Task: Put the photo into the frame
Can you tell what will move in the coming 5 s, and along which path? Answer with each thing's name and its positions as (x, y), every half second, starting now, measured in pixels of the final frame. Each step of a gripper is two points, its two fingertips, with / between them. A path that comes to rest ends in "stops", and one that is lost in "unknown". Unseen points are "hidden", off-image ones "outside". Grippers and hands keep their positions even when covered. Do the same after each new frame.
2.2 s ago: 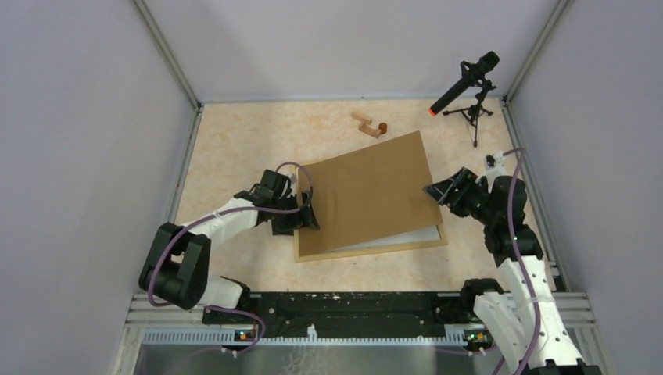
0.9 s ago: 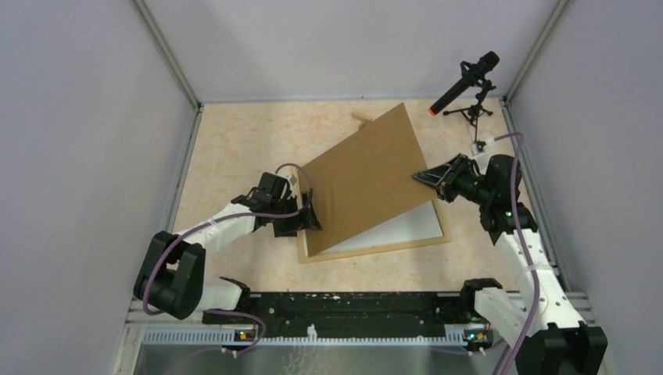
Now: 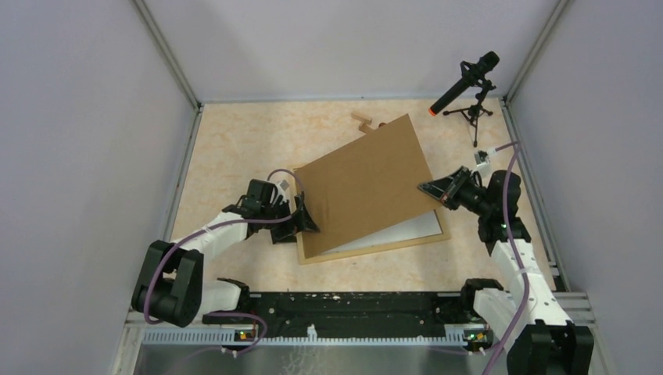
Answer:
robot's right gripper: (420, 184)/(420, 184) (421, 183)/(421, 183) (422, 183)/(422, 183) (422, 180)/(422, 180) (419, 186)/(420, 186) (420, 199)/(430, 204) (419, 205)/(434, 209) (419, 198)/(435, 202) (416, 201)/(433, 203) (414, 201)/(433, 203) (409, 205)/(432, 207)

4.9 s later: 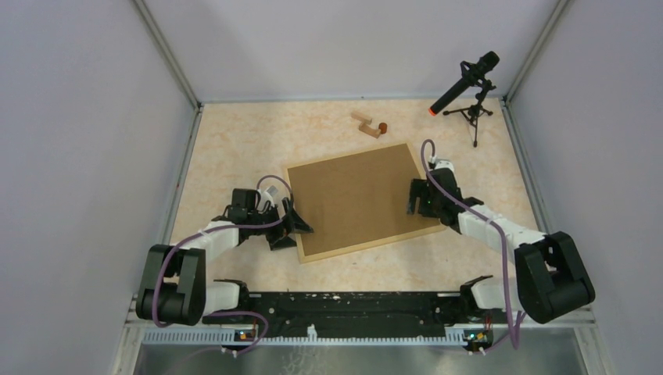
brown backing board: (360, 198) (360, 198) (360, 198) (367, 199) (367, 205) (367, 205) (367, 205) (379, 226) (375, 223) stops
wooden picture frame: (360, 198) (360, 198) (360, 198) (367, 199) (367, 205) (367, 205) (367, 205) (379, 226) (375, 223) stops
robot's left gripper: (297, 242)/(312, 230) (296, 242)/(312, 230) (297, 240)/(314, 228) (323, 265)/(344, 259) (371, 271)/(390, 279) (311, 169)/(335, 168) (319, 177)/(338, 171) (326, 213)/(345, 208) (322, 208)/(341, 201) (311, 204)/(335, 198) (315, 227)/(340, 223)
robot's right gripper: (410, 205)/(433, 207) (408, 203)/(435, 208) (437, 198)/(459, 216) (420, 179)/(442, 189) (422, 170)/(447, 180) (429, 200)/(452, 213) (422, 198)/(443, 211) (422, 192)/(443, 205) (412, 184)/(432, 196) (408, 183)/(430, 194) (406, 197)/(426, 208)

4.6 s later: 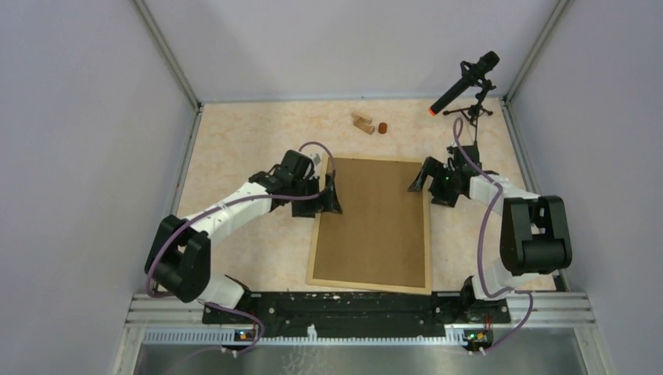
brown backing board: (373, 221) (371, 221) (367, 221) (363, 221) (363, 221) (363, 221) (360, 220) (350, 220) stops
wooden picture frame: (373, 222) (371, 222) (367, 222) (363, 221) (363, 221) (363, 221) (360, 221) (350, 221) stops
robot's left gripper: (316, 215)/(340, 211) (315, 230)/(340, 225) (313, 239)/(338, 232) (316, 239)/(342, 233) (302, 247)/(330, 240) (306, 256)/(333, 250) (314, 259)/(340, 253) (316, 250)/(342, 244) (293, 248)/(321, 243) (299, 250)/(326, 243) (305, 250)/(328, 241)
robot's right gripper: (410, 189)/(431, 200) (405, 197)/(424, 208) (404, 200)/(423, 210) (400, 203)/(418, 212) (399, 204)/(418, 213) (399, 204)/(418, 213) (398, 204)/(415, 213) (392, 209)/(407, 219) (391, 208)/(406, 219) (391, 208)/(406, 219) (390, 202)/(405, 211)

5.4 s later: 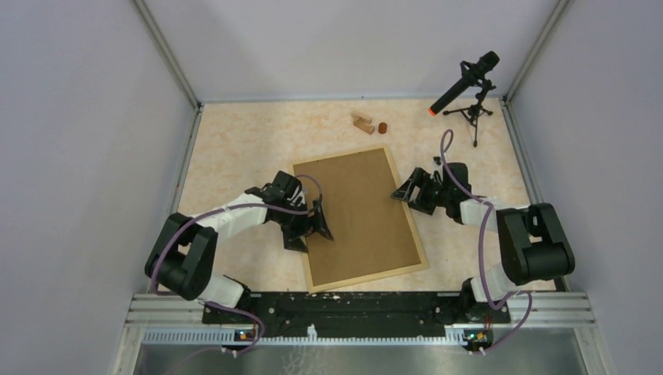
robot's left gripper: (310, 251)/(333, 239) (302, 235)/(330, 238) (292, 222)/(317, 218) (296, 239)/(321, 232) (297, 240)/(323, 233) (296, 245)/(323, 238) (296, 247)/(322, 239) (295, 244)/(322, 237) (282, 237)/(306, 228) (289, 215)/(314, 207) (318, 194)/(337, 192)
robot's right gripper: (391, 196)/(406, 205) (386, 202)/(401, 210) (385, 204)/(400, 213) (385, 204)/(400, 213) (385, 204)/(400, 213) (384, 205)/(399, 213) (384, 204)/(399, 213) (384, 204)/(399, 213) (385, 206)/(401, 214) (383, 199)/(401, 207) (403, 213)/(429, 220)

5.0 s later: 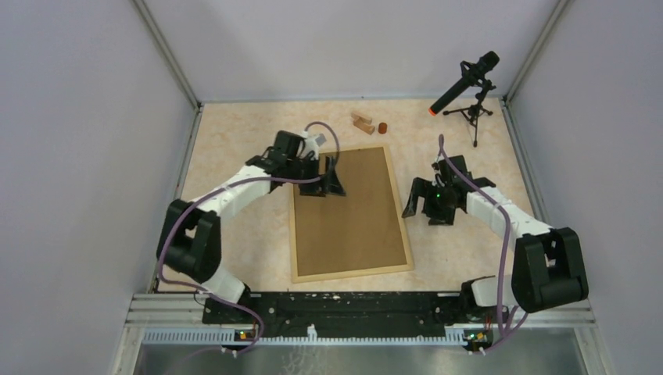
robot's left gripper: (327, 195)/(344, 193) (358, 230)/(367, 228) (357, 231)/(366, 227) (357, 231)/(366, 227) (357, 231)/(366, 227) (357, 231)/(366, 227) (357, 231)/(366, 228) (357, 231)/(366, 228) (355, 220)/(367, 217) (346, 206)/(357, 200) (345, 206)/(356, 200)
robot's right gripper: (404, 215)/(428, 222) (406, 236)/(414, 237) (402, 235)/(409, 236) (404, 234)/(411, 235) (403, 234)/(410, 235) (402, 235)/(412, 235) (401, 238)/(418, 234) (401, 237)/(422, 230) (398, 189)/(415, 191) (398, 196)/(404, 198) (394, 200)/(400, 201)

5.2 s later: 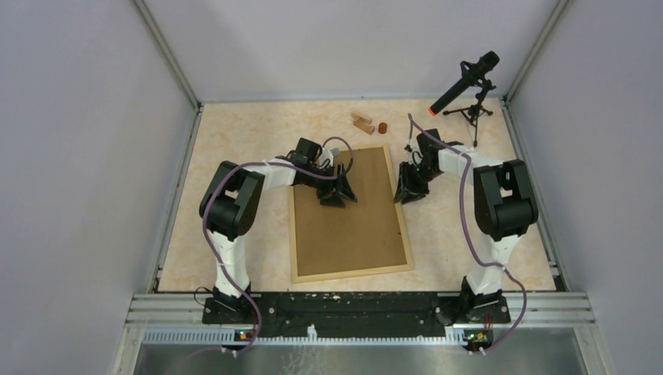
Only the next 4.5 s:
robot's left gripper: (345, 206)/(356, 200) (345, 206)/(356, 200) (345, 206)/(356, 200) (345, 206)/(356, 200) (345, 206)/(356, 200) (345, 206)/(356, 201) (345, 207)/(356, 201) (344, 207)/(356, 200) (343, 189)/(354, 182) (342, 190)/(353, 183)
robot's right gripper: (396, 201)/(402, 202) (396, 201)/(402, 202) (394, 203)/(401, 204) (386, 202)/(397, 204) (397, 201)/(403, 202) (394, 203)/(401, 204) (383, 201)/(396, 203) (397, 190)/(410, 192) (389, 174)/(399, 176) (387, 170)/(396, 172)

